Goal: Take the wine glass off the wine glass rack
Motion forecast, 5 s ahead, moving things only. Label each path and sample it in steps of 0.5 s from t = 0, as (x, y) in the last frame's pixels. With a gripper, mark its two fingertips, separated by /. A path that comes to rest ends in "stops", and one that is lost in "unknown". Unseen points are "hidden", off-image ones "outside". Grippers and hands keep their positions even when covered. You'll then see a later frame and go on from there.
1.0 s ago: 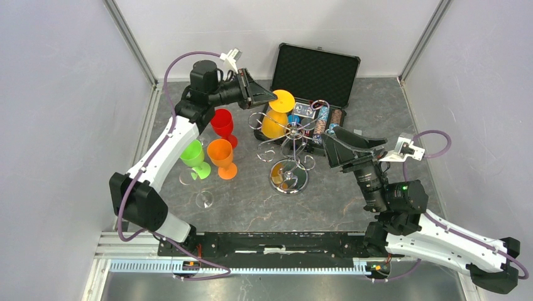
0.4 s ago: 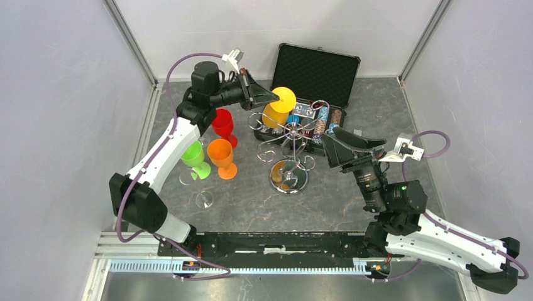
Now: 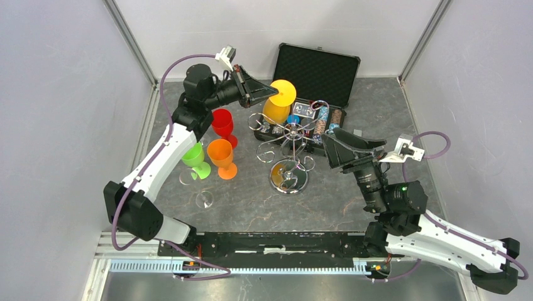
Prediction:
yellow plastic wine glass: (278, 105) (281, 105) (281, 112) (265, 109) (246, 102) (246, 89) (249, 99) (248, 104) (246, 110) (246, 116) (254, 110)
robot's left gripper: (278, 91)/(278, 91) (280, 89)/(280, 89) (284, 95)/(284, 95) (274, 100)/(274, 100) (247, 92)/(247, 92) (225, 80)/(225, 80) (219, 89)/(219, 89) (207, 95)/(207, 95) (199, 102)/(199, 102) (198, 103)/(198, 103) (208, 101)/(198, 99)
robot's right gripper: (322, 133)/(334, 127) (325, 132)/(337, 127) (326, 132)/(338, 127) (323, 132)/(336, 127) (319, 135)/(332, 127) (298, 134)/(312, 120) (268, 131)/(280, 114) (270, 125)/(281, 112) (276, 136)/(276, 120) (269, 142)/(267, 130) (267, 138)/(267, 138)

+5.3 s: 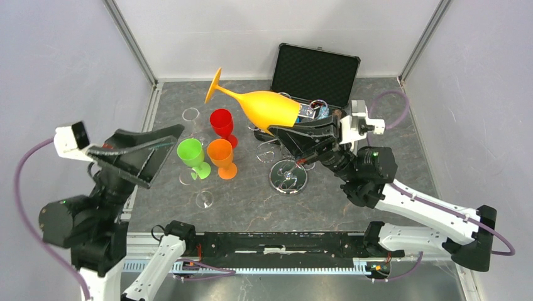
yellow plastic wine glass: (259, 106) (235, 134) (227, 179) (229, 191) stops
robot's left gripper: (183, 121)/(177, 130) (128, 133)/(146, 134) (125, 137)/(148, 134) (130, 137)/(153, 133) (132, 136)/(156, 132) (132, 135)/(156, 132) (132, 135)/(156, 132) (136, 135)/(160, 132) (141, 155)/(168, 144) (127, 166)/(155, 154) (114, 171)/(143, 157)
robot's right gripper: (270, 124)/(270, 124) (237, 155)/(237, 155) (241, 197)/(241, 197) (243, 212)/(243, 212) (238, 202)/(238, 202) (235, 202)/(233, 197) (230, 201)/(225, 187) (229, 173)/(233, 147) (322, 122)/(352, 110) (378, 123)/(412, 124) (386, 126)/(419, 130)

